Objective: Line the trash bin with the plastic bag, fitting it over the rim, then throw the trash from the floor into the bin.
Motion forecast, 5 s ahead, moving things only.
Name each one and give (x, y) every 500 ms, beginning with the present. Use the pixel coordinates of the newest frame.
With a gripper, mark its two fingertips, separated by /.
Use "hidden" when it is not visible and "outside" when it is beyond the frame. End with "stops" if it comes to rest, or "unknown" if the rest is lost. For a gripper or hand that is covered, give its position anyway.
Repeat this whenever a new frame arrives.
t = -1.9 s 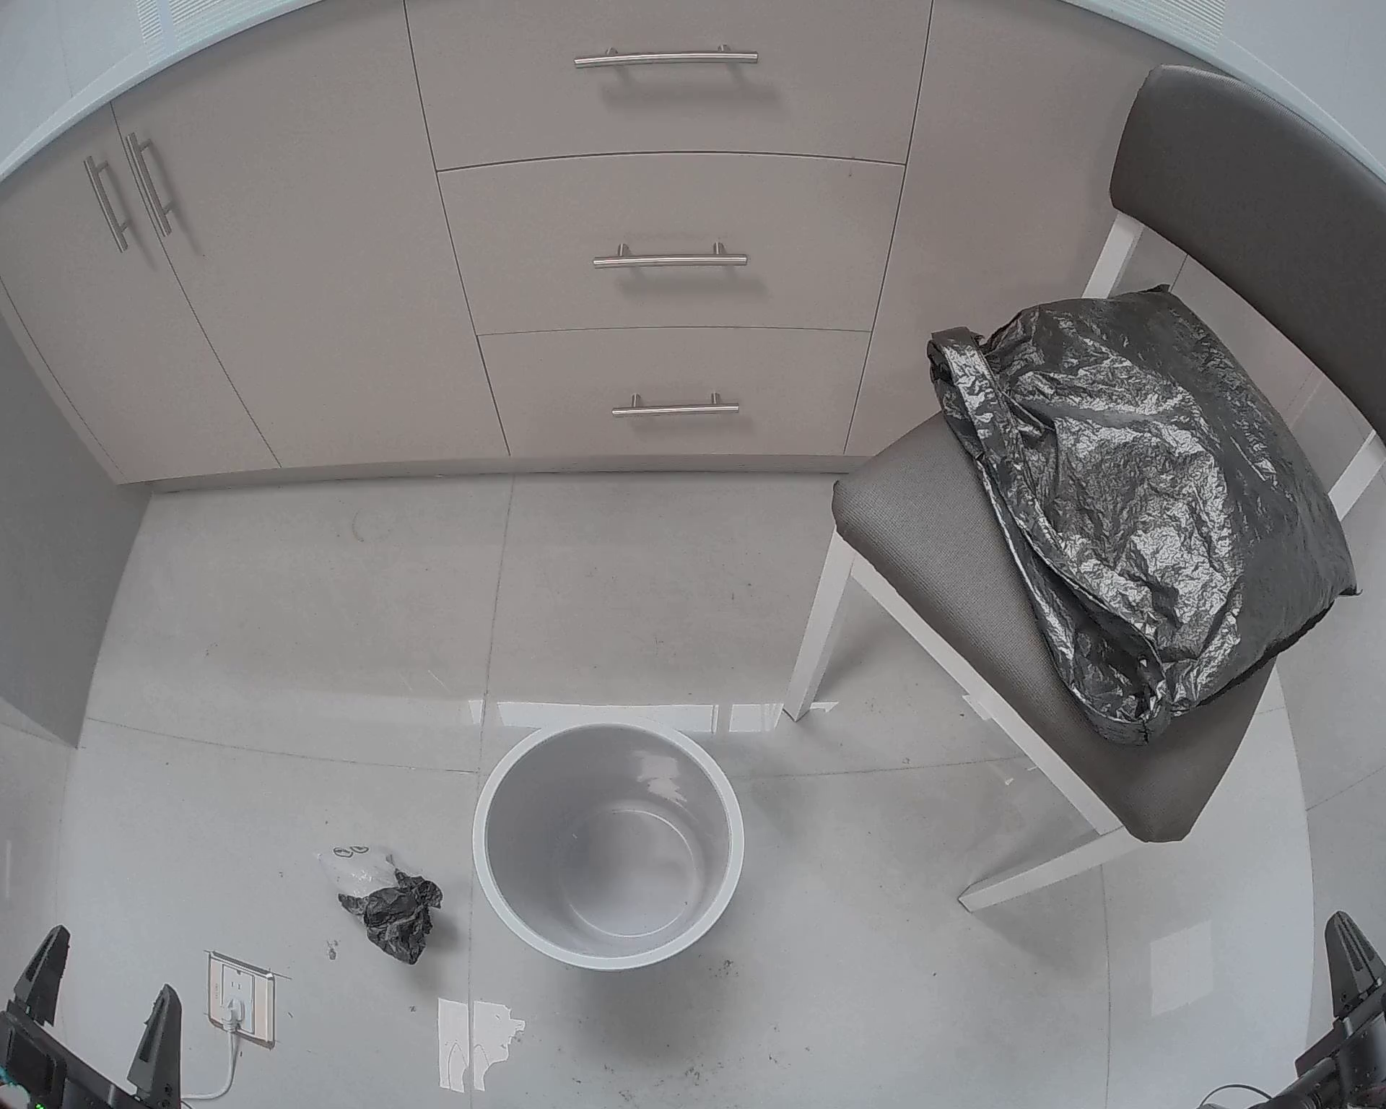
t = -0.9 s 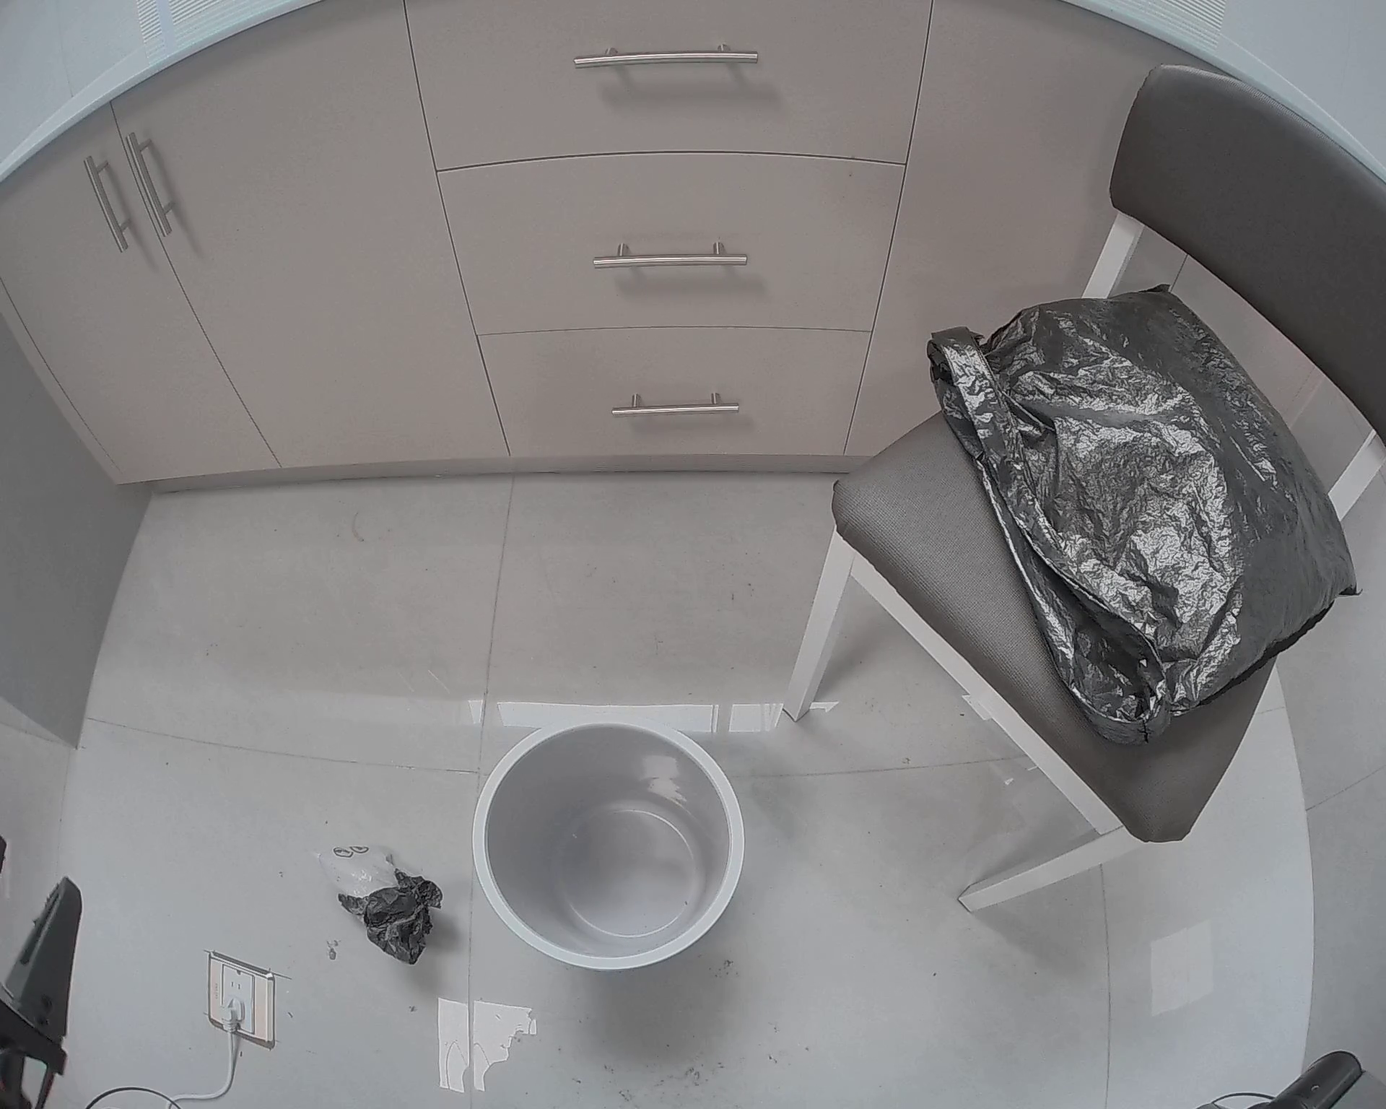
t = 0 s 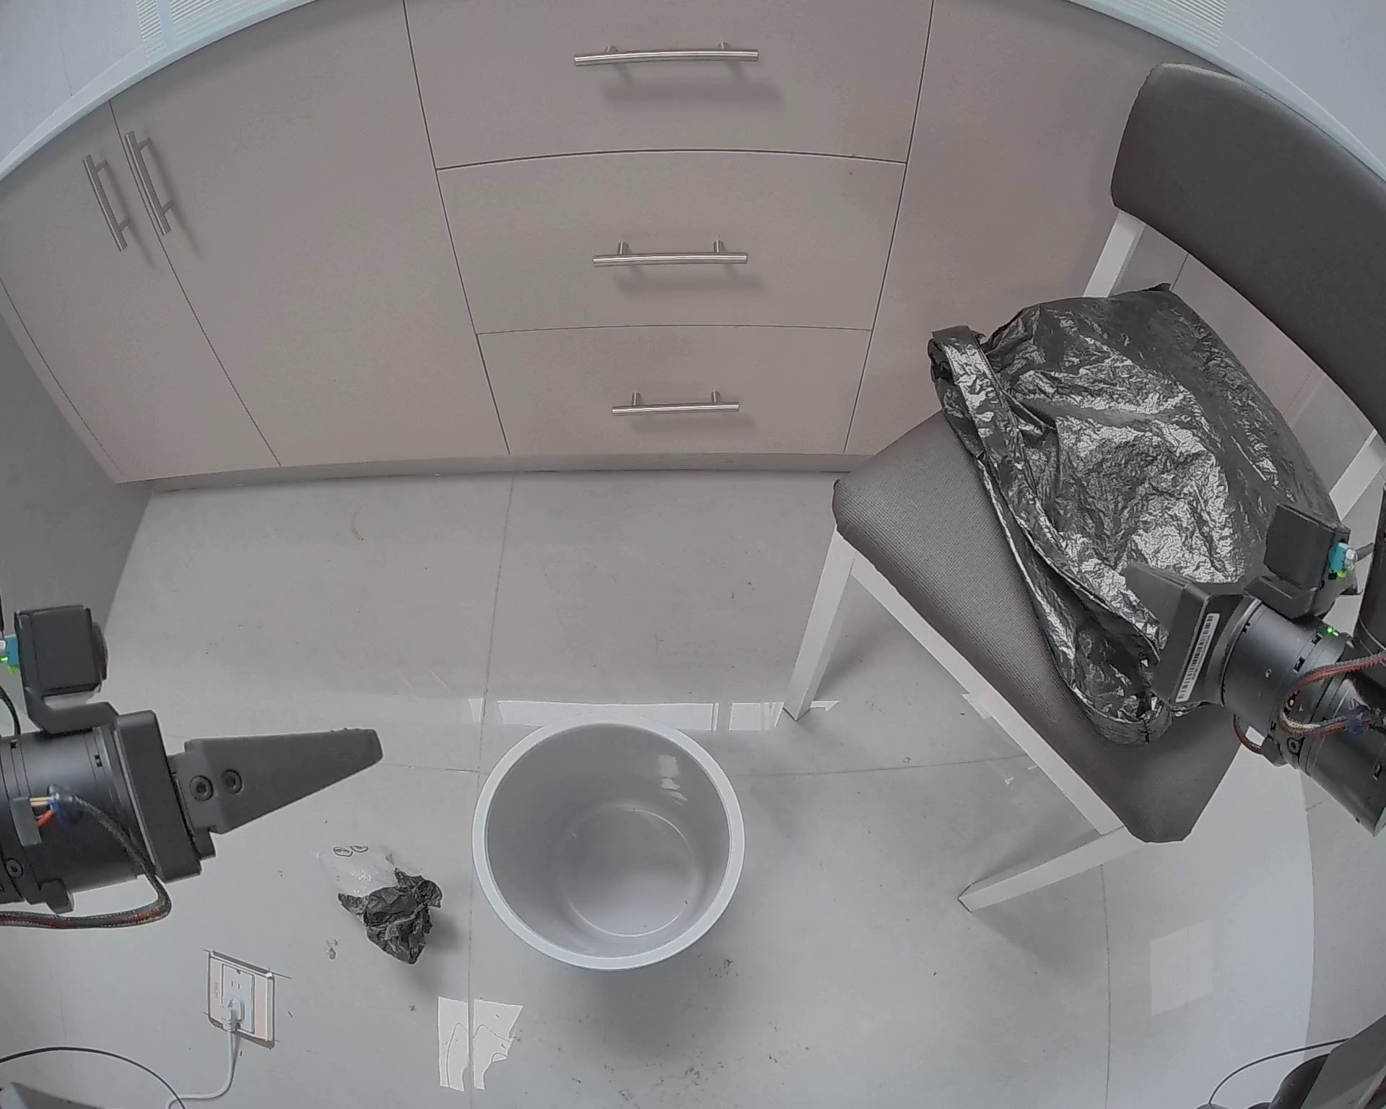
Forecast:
large black plastic bag: (1143, 498) (1143, 498) (1143, 498) (1143, 498) (1143, 498) (1143, 496) (1143, 494) (1119, 475) (1111, 484) (1111, 511) (1143, 567)
robot's left gripper: (289, 758)/(369, 745) (331, 769)/(423, 764) (356, 767)/(455, 756) (368, 774)/(471, 763) (384, 754)/(489, 739) (387, 756)/(493, 741) (393, 751)/(498, 734) (413, 716)/(509, 681) (458, 694)/(531, 621) (499, 686)/(575, 609) (556, 614)/(613, 480)
robot's right gripper: (1135, 559)/(1142, 559) (1087, 579)/(1194, 582) (1113, 618)/(1219, 621) (1126, 636)/(1233, 635) (1111, 658)/(1223, 648) (1141, 654)/(1224, 649) (1160, 643)/(1165, 643) (1082, 599)/(1086, 602) (1052, 585)/(1052, 590) (1136, 539)/(1133, 545) (1239, 488)/(1232, 496)

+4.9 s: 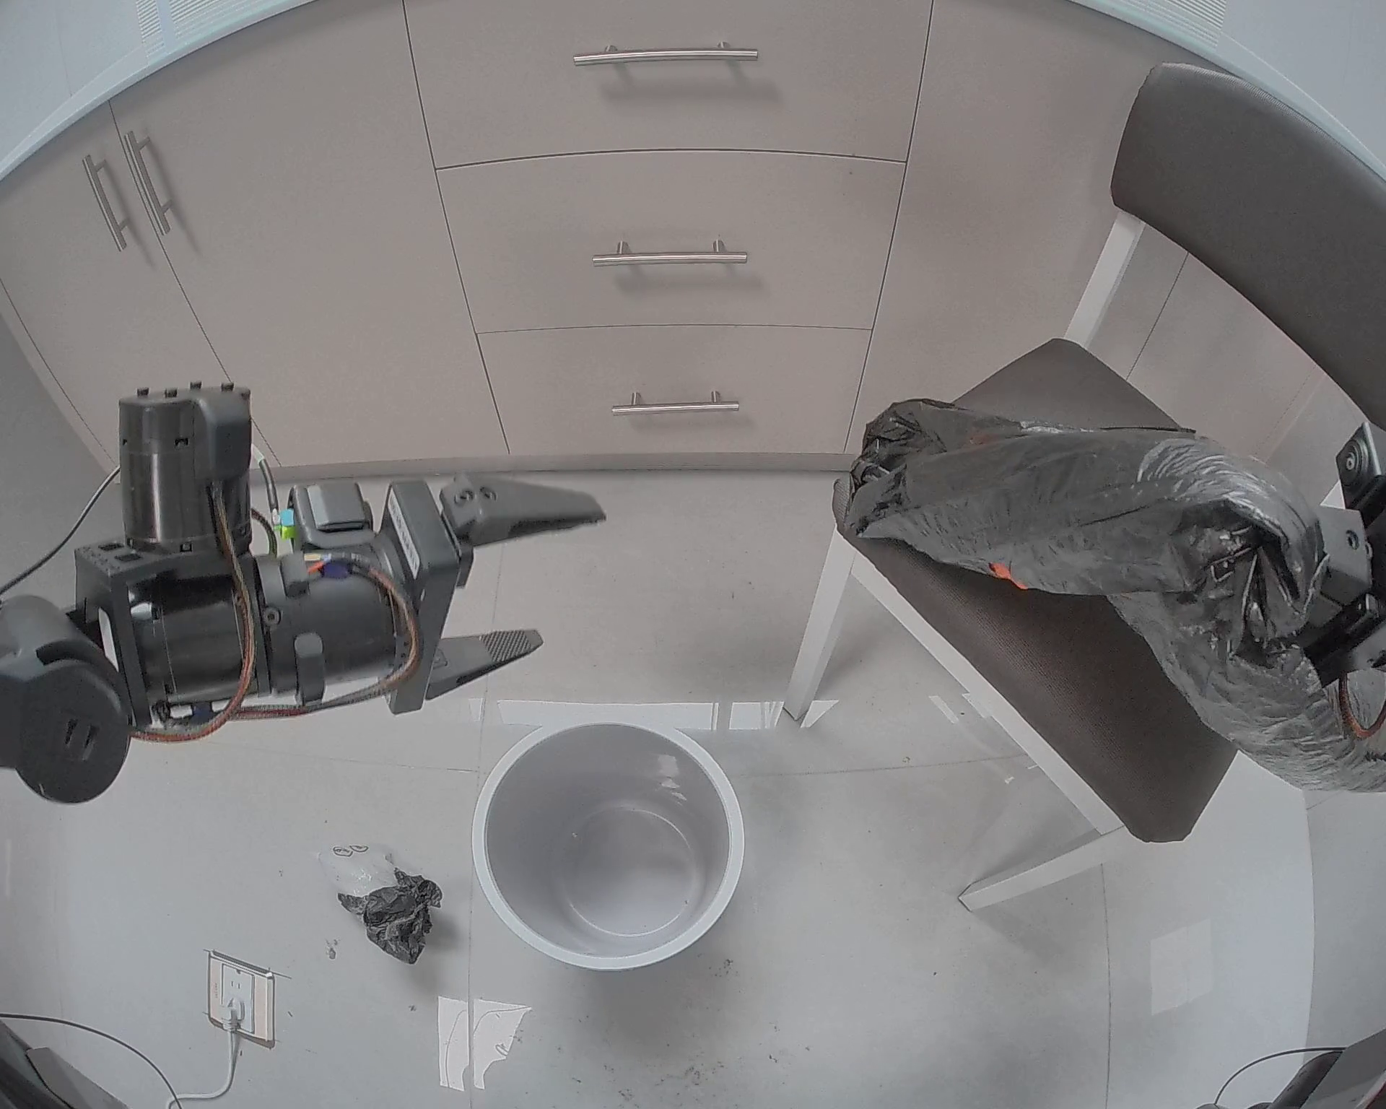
large black plastic bag: (1139, 561) (1158, 589) (1175, 614) (1185, 640) (1201, 658) (1211, 666) (1218, 676) (1168, 661) (1104, 641) (1004, 656) (849, 727)
robot's left gripper: (536, 635)/(595, 509) (674, 623)/(746, 494) (767, 697)/(856, 585) (804, 723)/(896, 622) (839, 781)/(938, 693) (870, 798)/(973, 714) (876, 825)/(979, 749) (935, 781)/(940, 777) (842, 665)/(846, 660) (639, 509)/(641, 501) (485, 507)/(486, 499)
robot's right gripper: (1216, 500)/(1210, 507) (1338, 416)/(1328, 424) outside outside outside outside outside outside outside (1302, 397)/(1292, 402) (1167, 547)/(1156, 550)

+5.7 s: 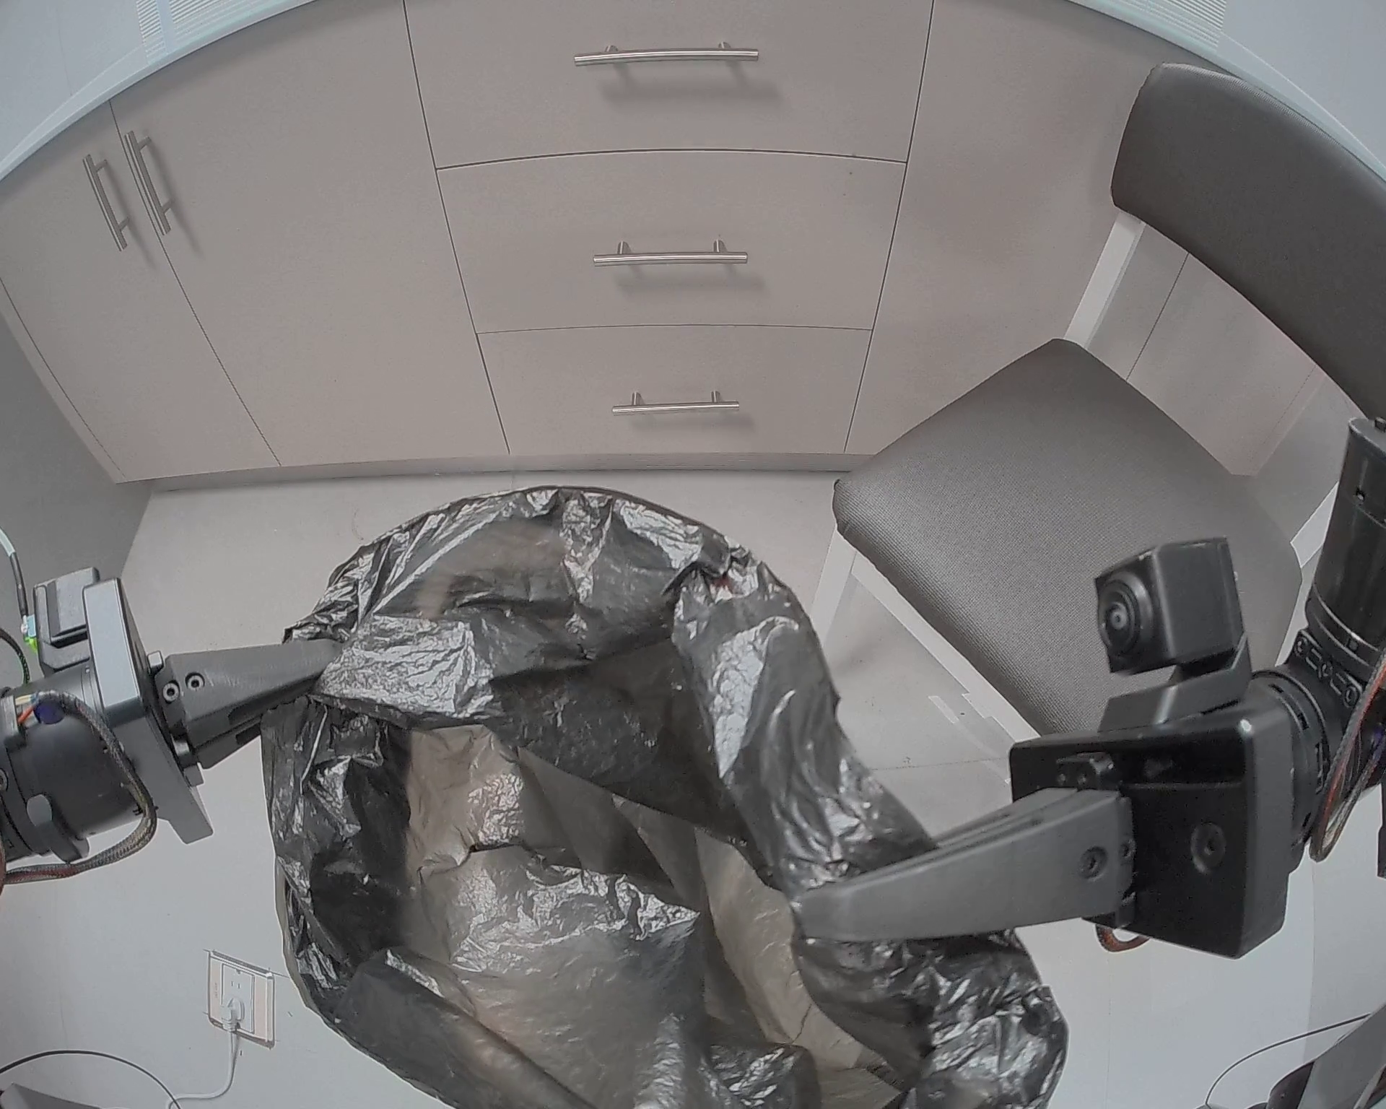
large black plastic bag: (632, 825) (625, 836) (617, 847) (609, 869) (601, 890) (593, 912) (586, 896) (578, 879) (580, 866) (589, 866) (594, 872)
robot's left gripper: (340, 662)/(340, 655) (341, 660)/(341, 653) (372, 678)/(373, 672) (402, 762)/(404, 756) (436, 814)/(438, 808) (429, 761)/(431, 756) (407, 747)/(409, 742) (420, 722)/(423, 717) (408, 721)/(410, 718) (425, 715)/(428, 712) (441, 722)/(444, 719)
robot's right gripper: (818, 904)/(813, 900) (762, 910)/(761, 907) (765, 915)/(764, 912) (760, 1052)/(760, 1049) (716, 1091)/(717, 1087) (603, 1017)/(605, 1015) (529, 946)/(533, 945) (524, 815)/(528, 815) (579, 749)/(583, 749) (599, 739)/(603, 739) (611, 760)/(616, 760)

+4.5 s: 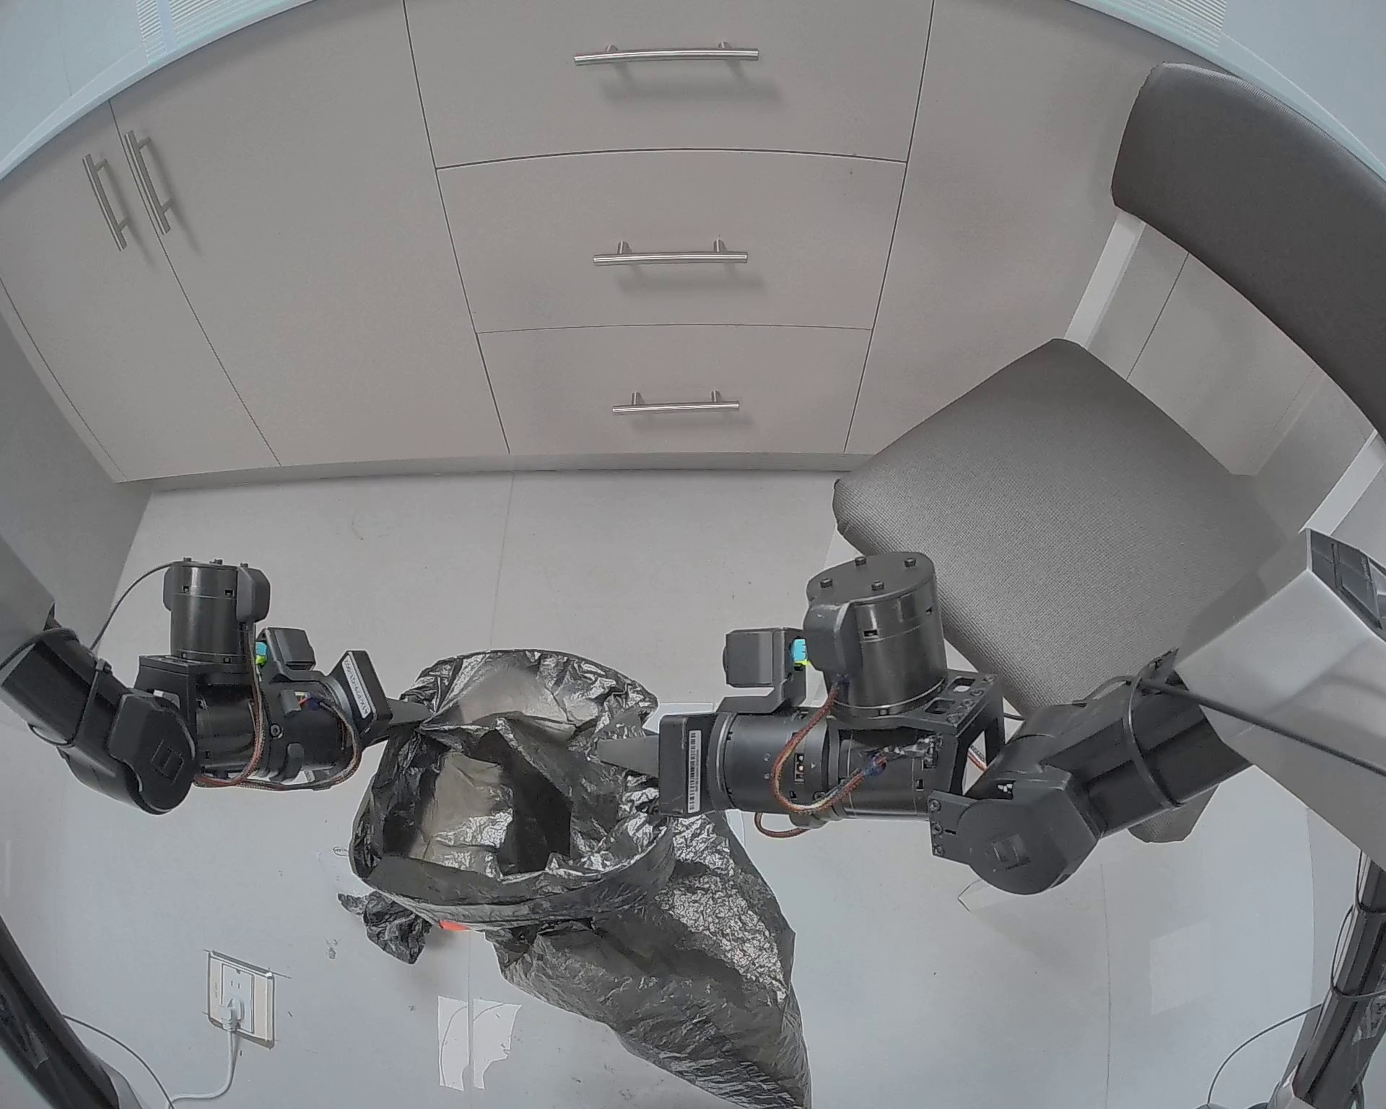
large black plastic bag: (589, 866) (594, 872) (601, 877) (615, 884) stops
robot's left gripper: (425, 715)/(428, 712) (441, 722)/(444, 719) (442, 734)/(454, 724) (395, 742)/(468, 707) (425, 746)/(516, 757) (440, 801)/(523, 874) (448, 814)/(522, 895) (476, 789)/(549, 870) (485, 850)/(554, 933) (499, 859)/(568, 948) (507, 866)/(576, 956)
robot's right gripper: (599, 739)/(603, 739) (611, 760)/(616, 760) (615, 764)/(620, 763) (616, 763)/(621, 762) (617, 755)/(622, 755) (617, 754)/(622, 754) (615, 754)/(621, 754) (614, 753)/(619, 752) (613, 750)/(619, 749) (614, 755)/(620, 754) (624, 746)/(629, 745)

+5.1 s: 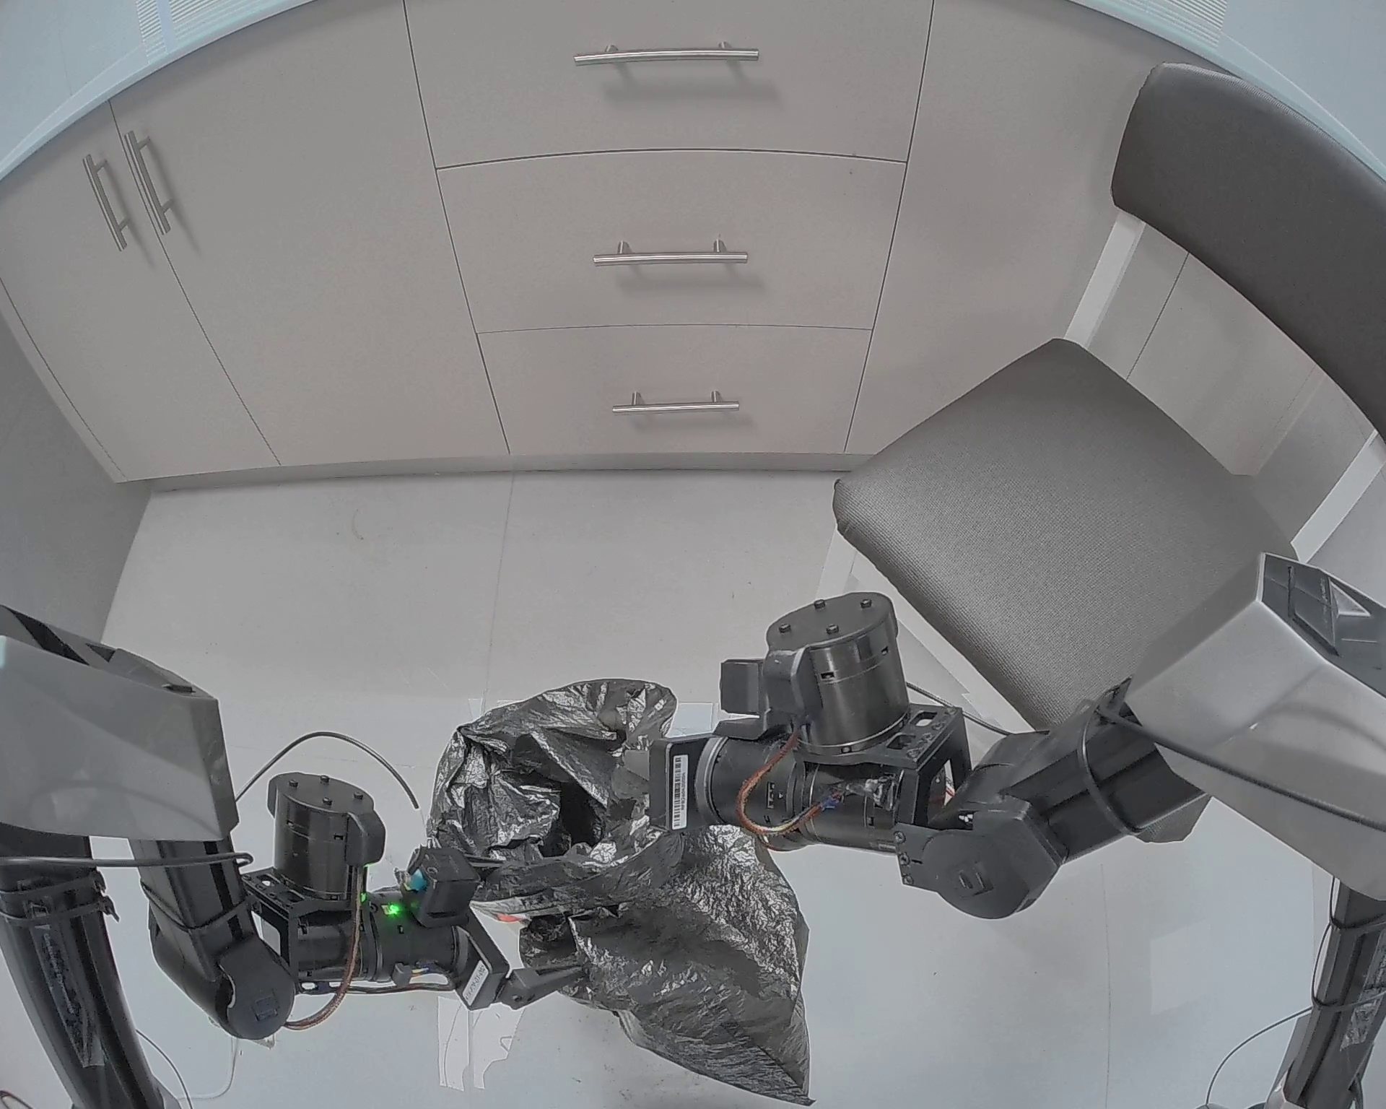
robot's left gripper: (513, 873)/(583, 963) (527, 855)/(601, 943) (506, 816)/(587, 895) (502, 797)/(586, 879) (484, 800)/(569, 883) (519, 762)/(606, 850) (532, 764)/(619, 854) (542, 779)/(630, 865) (571, 808)/(583, 818) (574, 810)/(579, 814) (560, 798)/(565, 800)
robot's right gripper: (627, 748)/(631, 747) (627, 761)/(632, 760) (619, 767)/(624, 766) (612, 769)/(616, 768) (617, 776)/(622, 775) (606, 777)/(611, 776) (600, 777)/(606, 776) (607, 770)/(613, 769) (606, 769)/(612, 768) (580, 774)/(647, 758) (633, 756)/(753, 735)

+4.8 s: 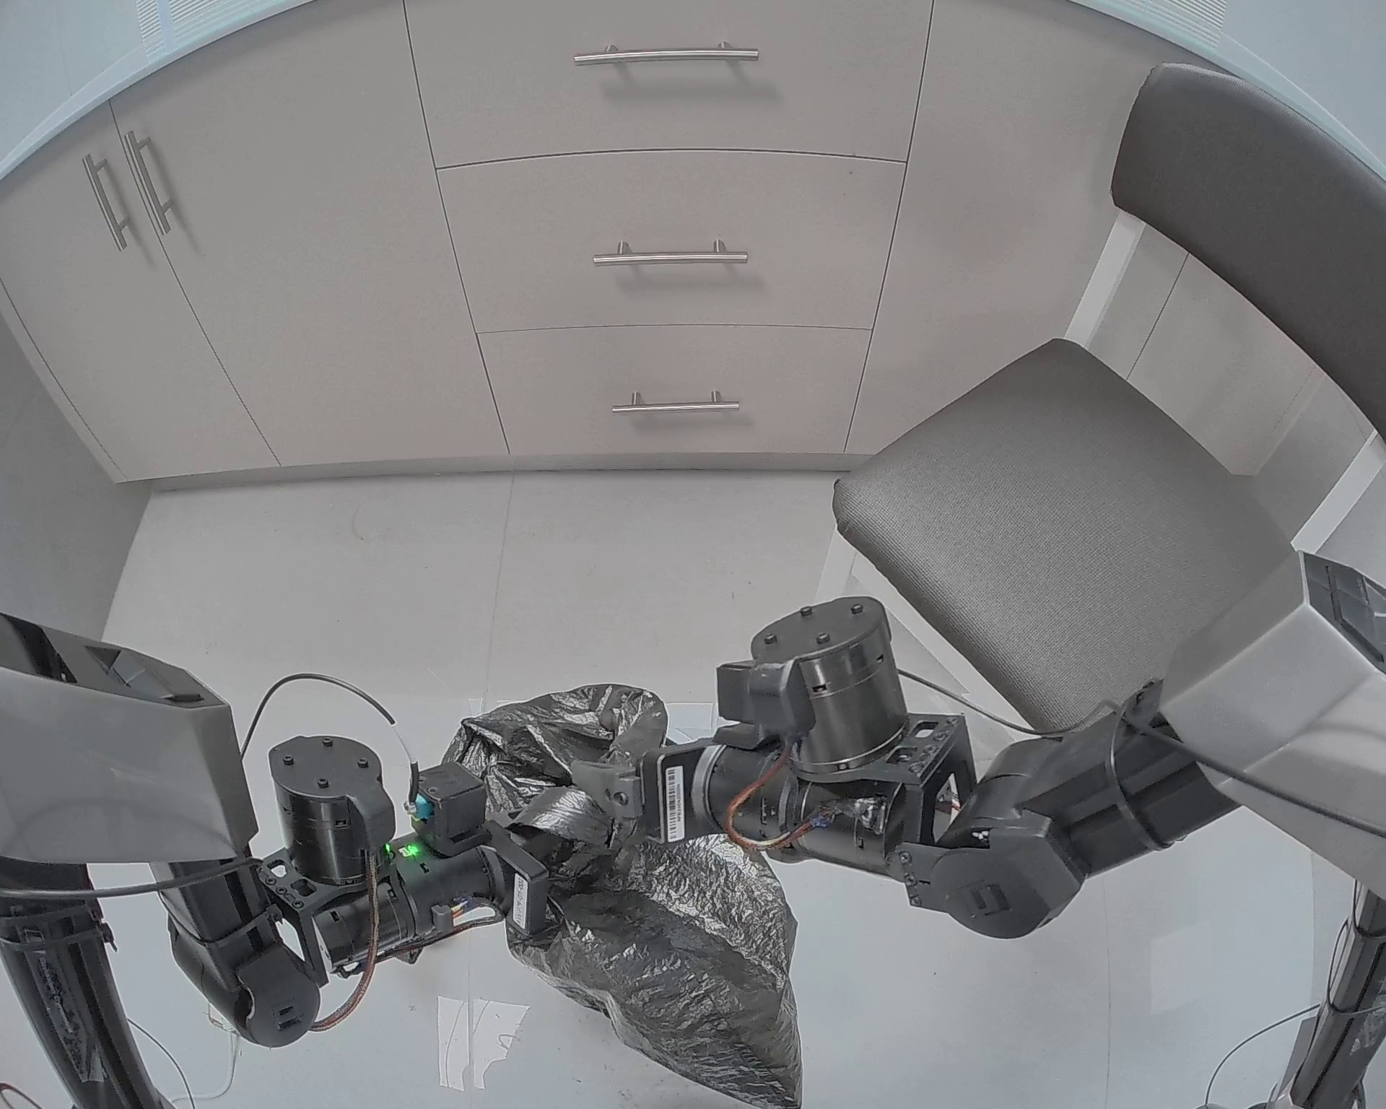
large black plastic bag: (632, 888) (638, 887) (641, 885) (637, 883) (626, 880) (599, 855) (585, 833) (583, 827) stops
robot's left gripper: (572, 808)/(576, 811) (554, 778)/(559, 781) (557, 762)/(562, 764) (544, 753)/(549, 755) stops
robot's right gripper: (577, 758)/(698, 734) (719, 846)/(834, 804) (723, 982)/(833, 912) (663, 1009)/(772, 937) (636, 962)/(724, 909) (619, 886)/(624, 883) (573, 855)/(578, 853) (587, 858)/(592, 856) (598, 854)/(602, 852) (591, 847)/(610, 839) (549, 878)/(650, 830)

